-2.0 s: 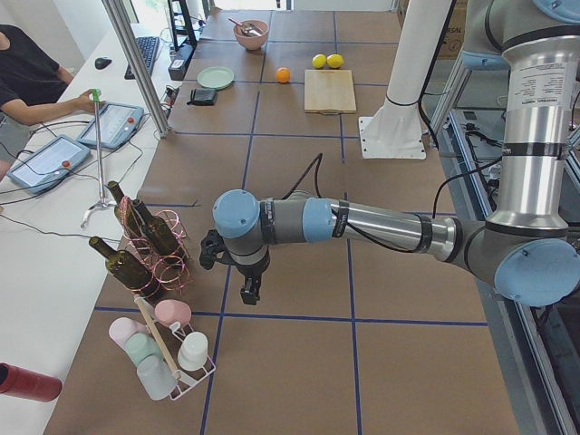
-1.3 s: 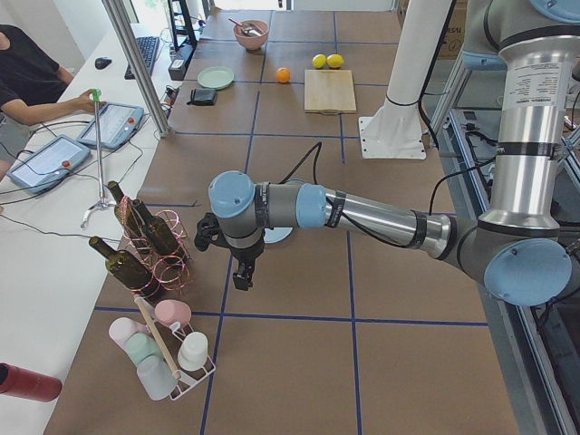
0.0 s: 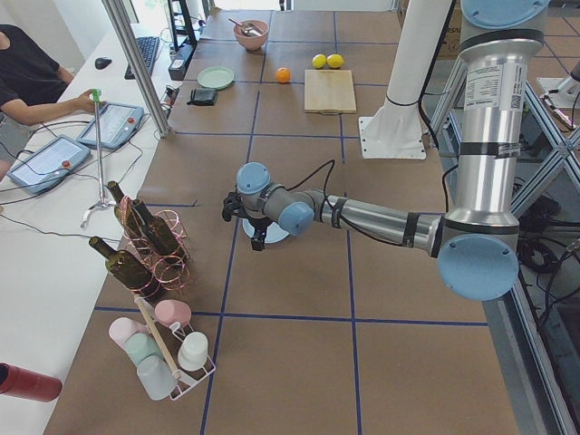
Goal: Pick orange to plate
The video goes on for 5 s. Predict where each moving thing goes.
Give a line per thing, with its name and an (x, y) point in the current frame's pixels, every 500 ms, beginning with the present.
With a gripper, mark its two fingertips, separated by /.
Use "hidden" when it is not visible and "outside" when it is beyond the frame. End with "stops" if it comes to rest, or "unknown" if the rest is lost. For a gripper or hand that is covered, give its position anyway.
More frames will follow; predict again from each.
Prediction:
pale blue plate: (267, 225) (267, 225) (267, 225) (269, 219) (268, 201) (267, 175) (274, 157) (282, 139) (285, 131) stops
robot's left gripper: (261, 247)/(268, 223) (262, 247)/(266, 226) (268, 243)/(271, 225) (270, 241)/(273, 225) (272, 228)/(272, 227) (265, 181)/(265, 180) (282, 142)/(282, 141) (287, 145)/(287, 145) (287, 141)/(287, 134) (287, 144)/(287, 125) (287, 144)/(286, 124)
robot's right gripper: (283, 9)/(282, 4) (284, 10)/(283, 4) (284, 11)/(283, 5) (284, 10)/(282, 5) (284, 10)/(282, 4) (284, 10)/(282, 4) (284, 10)/(282, 5) (285, 15)/(282, 9) (285, 21)/(282, 16) (283, 48)/(281, 41) (280, 67)/(281, 58)

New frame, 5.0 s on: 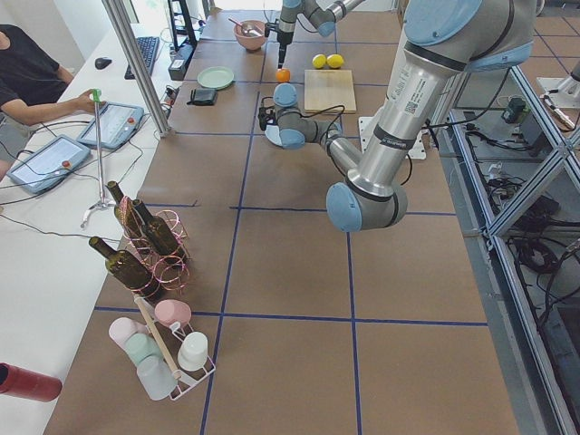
orange: (283, 75) (283, 75) (283, 75) (283, 75) (283, 75) (282, 82) (281, 98) hidden hidden hidden hidden
robot's left gripper: (287, 144)/(286, 124) (286, 144)/(285, 124) (285, 144)/(284, 125) (285, 144)/(284, 125) (285, 143)/(284, 124) (286, 138)/(285, 118) (290, 135)/(290, 113) (286, 154)/(284, 131) (286, 163)/(284, 139) stops
robot's right gripper: (280, 67)/(281, 58) (278, 73)/(280, 64) (280, 75)/(281, 66) (282, 79)/(283, 69) (283, 80)/(284, 70) (281, 80)/(282, 72) (278, 98)/(282, 92) (279, 121)/(284, 115) (281, 127)/(286, 121) (283, 130)/(287, 123) (282, 123)/(287, 116)

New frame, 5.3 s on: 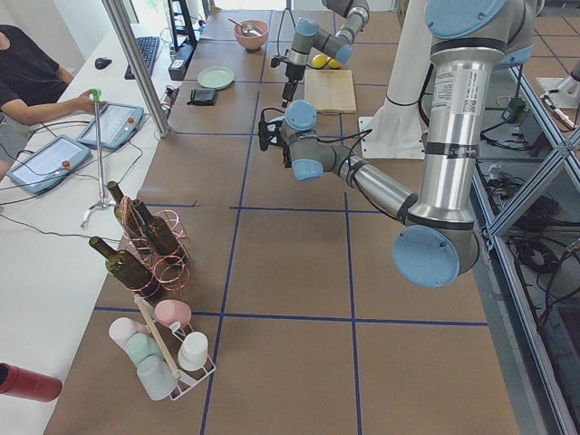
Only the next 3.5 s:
robot's left gripper: (285, 161)/(283, 137) (279, 172)/(282, 148) (269, 208)/(279, 184) (248, 261)/(265, 236) (242, 288)/(257, 259) (250, 295)/(262, 264) (255, 289)/(266, 258) (250, 286)/(264, 256)
robot's right gripper: (283, 107)/(288, 101) (274, 62)/(280, 59) (271, 35)/(275, 31) (277, 18)/(277, 11) (282, 8)/(280, 1) stops

